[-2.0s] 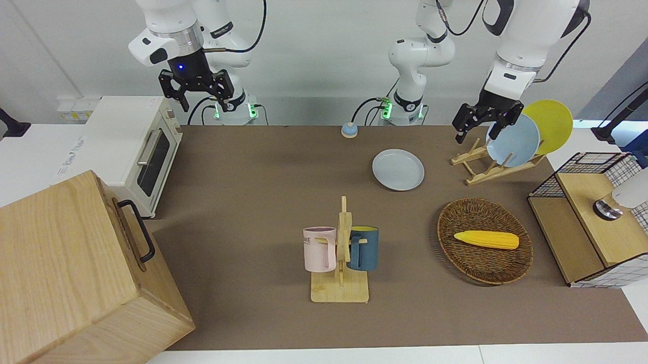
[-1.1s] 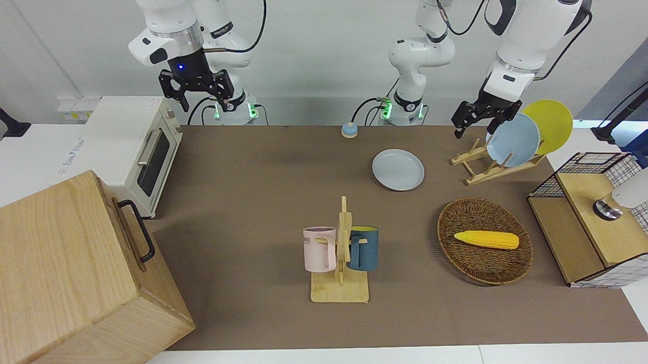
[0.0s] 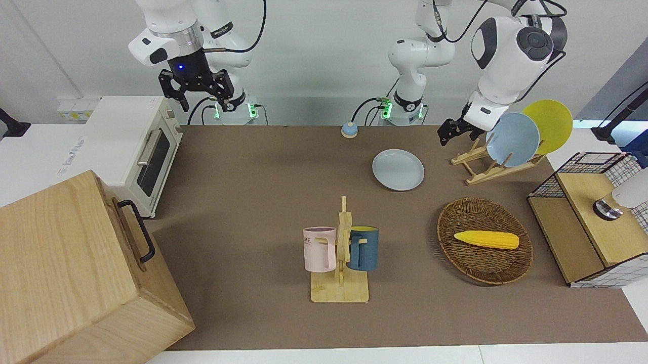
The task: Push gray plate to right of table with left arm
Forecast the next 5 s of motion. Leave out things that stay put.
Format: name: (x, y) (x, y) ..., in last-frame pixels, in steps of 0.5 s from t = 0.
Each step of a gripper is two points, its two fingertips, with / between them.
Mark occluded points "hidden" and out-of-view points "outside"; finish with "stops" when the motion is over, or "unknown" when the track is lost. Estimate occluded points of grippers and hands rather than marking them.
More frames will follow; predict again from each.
robot's left gripper: (445, 142)/(472, 137) (437, 143)/(462, 138) (432, 146)/(456, 142) (431, 153)/(454, 148) (426, 155)/(448, 151) (421, 161)/(442, 157) (419, 167)/(439, 163) (417, 168)/(432, 165) (411, 166)/(425, 164) (416, 166)/(417, 165) (416, 165)/(417, 165)

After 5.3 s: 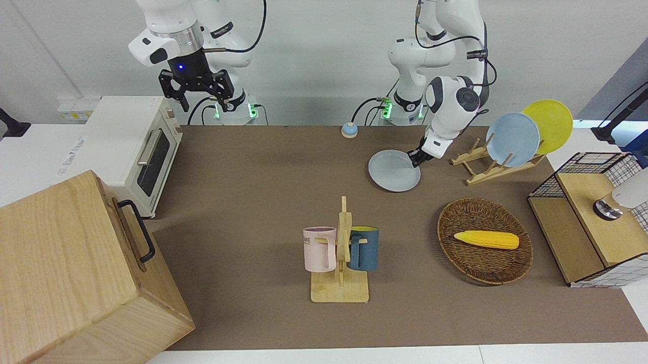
gray plate: (394, 170) (385, 170) (380, 170) (370, 170) (352, 172) (341, 173) (336, 173) (329, 172) (322, 171) (315, 171) (308, 170)
robot's left gripper: (415, 165)/(416, 165) (406, 165)/(406, 165) (392, 165)/(393, 165) (380, 164)/(381, 164) (370, 165)/(370, 165) (362, 165)/(362, 165) (352, 165)/(353, 164) (347, 164)/(347, 164) (339, 164)/(340, 163) (332, 164)/(332, 164) (326, 165)/(327, 165)

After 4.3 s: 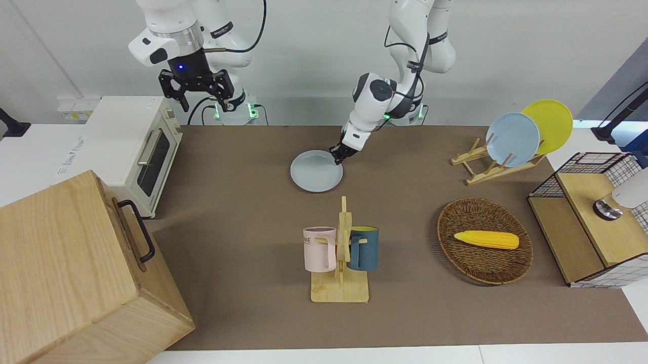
gray plate: (317, 171) (311, 170) (304, 169) (296, 170) (291, 172) stops
robot's left gripper: (333, 164)/(334, 163) (330, 164)/(331, 164) (324, 165)/(325, 165) (320, 166)/(320, 166) (313, 168)/(313, 168) (309, 169)/(314, 169) (304, 167)/(318, 166) (310, 157)/(332, 156) (344, 153)/(368, 153) (385, 152)/(411, 150) (417, 145)/(445, 143)

